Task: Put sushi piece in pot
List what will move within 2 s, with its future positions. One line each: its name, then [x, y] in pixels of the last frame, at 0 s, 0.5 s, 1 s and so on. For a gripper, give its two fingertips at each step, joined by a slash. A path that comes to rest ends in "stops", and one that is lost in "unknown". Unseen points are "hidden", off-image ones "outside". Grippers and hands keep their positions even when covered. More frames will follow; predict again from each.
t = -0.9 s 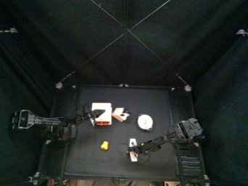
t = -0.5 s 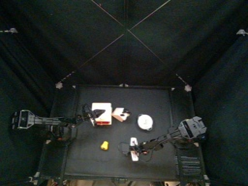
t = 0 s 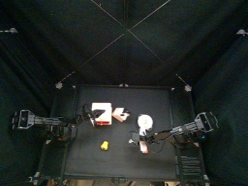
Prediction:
right gripper: [138, 146]/[138, 135] [137, 130]/[139, 119] [139, 127]/[141, 120] [142, 125]/[143, 121] [144, 123]/[145, 122]

